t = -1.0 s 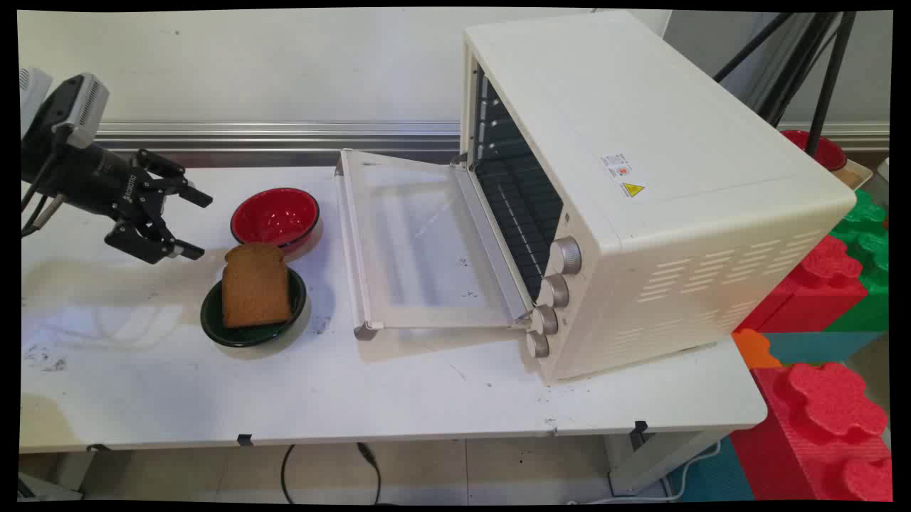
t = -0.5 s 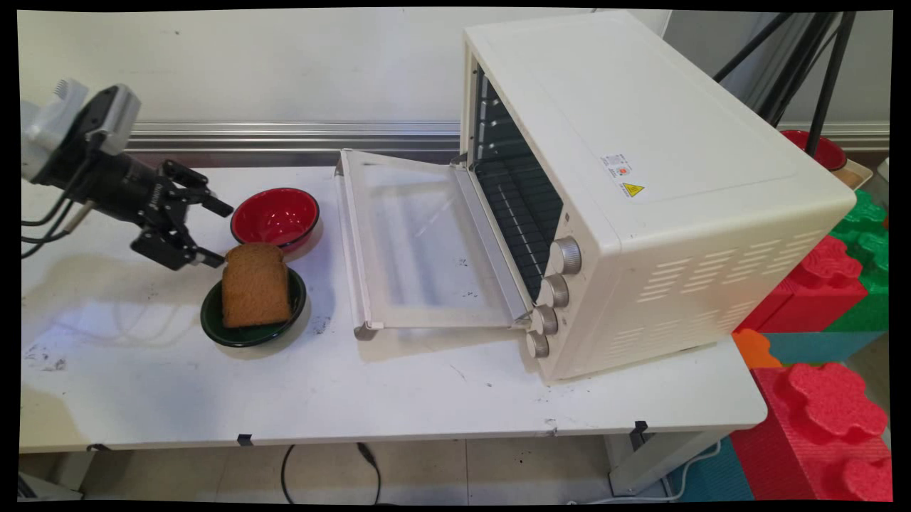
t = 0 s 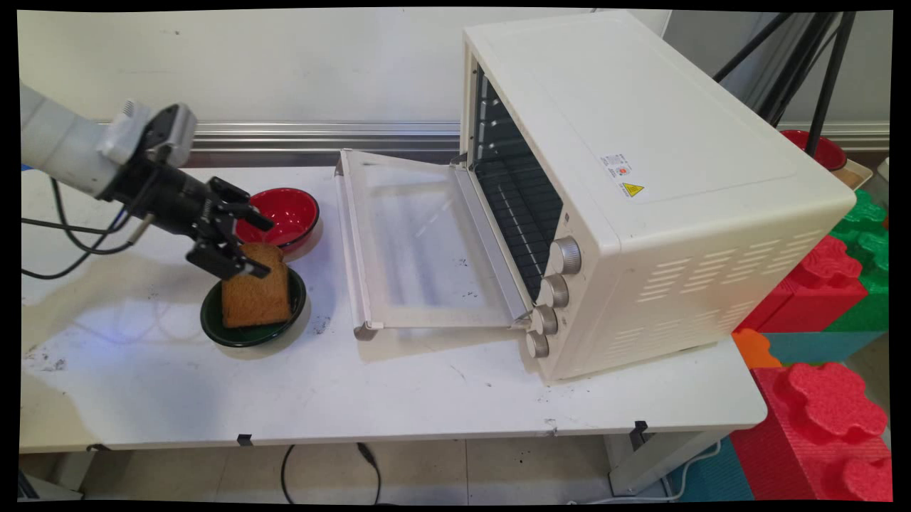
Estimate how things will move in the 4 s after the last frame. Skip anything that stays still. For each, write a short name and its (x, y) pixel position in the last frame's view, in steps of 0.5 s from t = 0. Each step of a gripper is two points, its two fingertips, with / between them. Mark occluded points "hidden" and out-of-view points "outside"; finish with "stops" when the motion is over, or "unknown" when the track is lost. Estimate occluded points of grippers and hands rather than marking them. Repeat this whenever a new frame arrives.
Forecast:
glass toaster oven door: (419, 242) (419, 242) (419, 242) (419, 242) (419, 242) (420, 236) (427, 226) (439, 213) (453, 201)
black robot gripper: (272, 226)/(268, 273) (299, 245)/(297, 281) (319, 266)/(318, 277) (335, 273)/(332, 280) (346, 270)/(343, 277) (351, 256)/(350, 264) (356, 229)/(354, 238) (368, 197)/(367, 206) (384, 164)/(383, 174)

